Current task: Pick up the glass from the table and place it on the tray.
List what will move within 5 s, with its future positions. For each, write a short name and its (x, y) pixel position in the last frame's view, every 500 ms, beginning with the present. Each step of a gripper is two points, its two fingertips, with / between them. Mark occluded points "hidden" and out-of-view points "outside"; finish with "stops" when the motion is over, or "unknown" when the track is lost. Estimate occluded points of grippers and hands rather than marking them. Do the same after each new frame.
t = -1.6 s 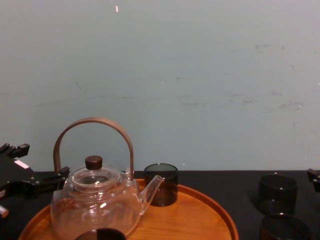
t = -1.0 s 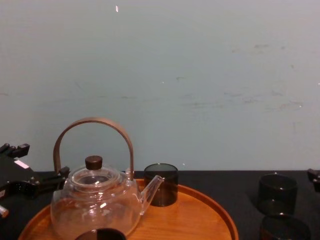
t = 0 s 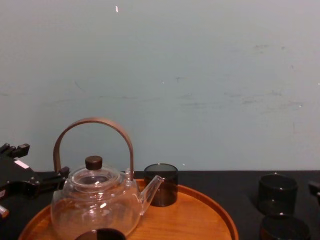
dark tinted glass: (285, 232) (285, 232) (285, 232) (285, 232) (285, 232) (285, 232) (285, 232) (282, 232) (281, 232) (278, 230) (262, 222)
right gripper: (310, 187)/(319, 173) (293, 214)/(314, 202) (275, 239)/(307, 232) outside (289, 239)/(318, 225) (281, 239)/(311, 226) (271, 239)/(303, 226) (262, 239)/(294, 226) (260, 239)/(292, 226) (260, 239)/(289, 223) (245, 232)/(275, 208)

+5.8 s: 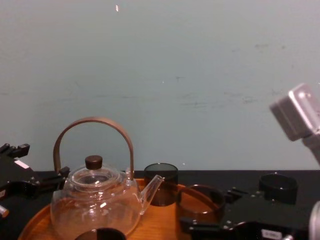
dark tinted glass: (200, 214) (186, 221) (171, 228) (165, 231) stops
right gripper: (181, 224)/(213, 196) (168, 231)/(199, 207) (156, 237)/(185, 218) (150, 239)/(180, 223) (148, 239)/(179, 224) (162, 239)/(194, 225) (200, 239)/(230, 226) (251, 231)/(282, 213) (288, 211)/(317, 192) (290, 201)/(319, 186) (285, 198)/(316, 185)

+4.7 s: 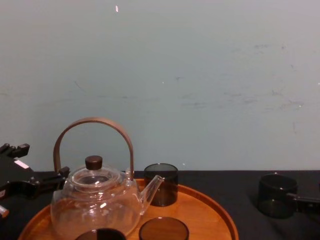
right gripper: (289, 199)/(319, 186) (282, 197)/(314, 185) (276, 194)/(307, 184) (270, 194)/(302, 184) (265, 194)/(296, 184) (260, 194)/(291, 184) (259, 194)/(290, 184) (261, 193)/(286, 184) stops

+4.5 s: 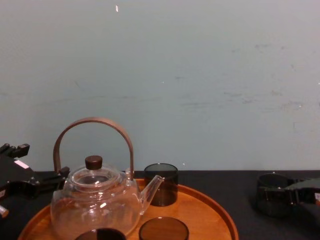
dark tinted glass: (275, 195) (275, 195) (275, 195) (267, 186) (255, 179) (224, 179) (200, 189) (186, 200) (184, 205) stops
right gripper: (261, 193)/(286, 184) (261, 193)/(286, 184) (261, 193)/(286, 184) (253, 184)/(280, 175) (240, 178)/(270, 168) (210, 179)/(238, 167) (186, 189)/(214, 176) (171, 200)/(200, 186) (168, 206)/(197, 190) (168, 209)/(197, 193) (173, 213)/(203, 197)

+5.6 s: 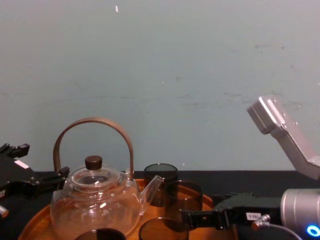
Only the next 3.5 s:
right gripper: (183, 217)/(214, 200) (195, 218)/(227, 202) (229, 196)/(261, 182) (262, 177)/(294, 167) (268, 172)/(301, 163) (267, 177)/(300, 167) stops

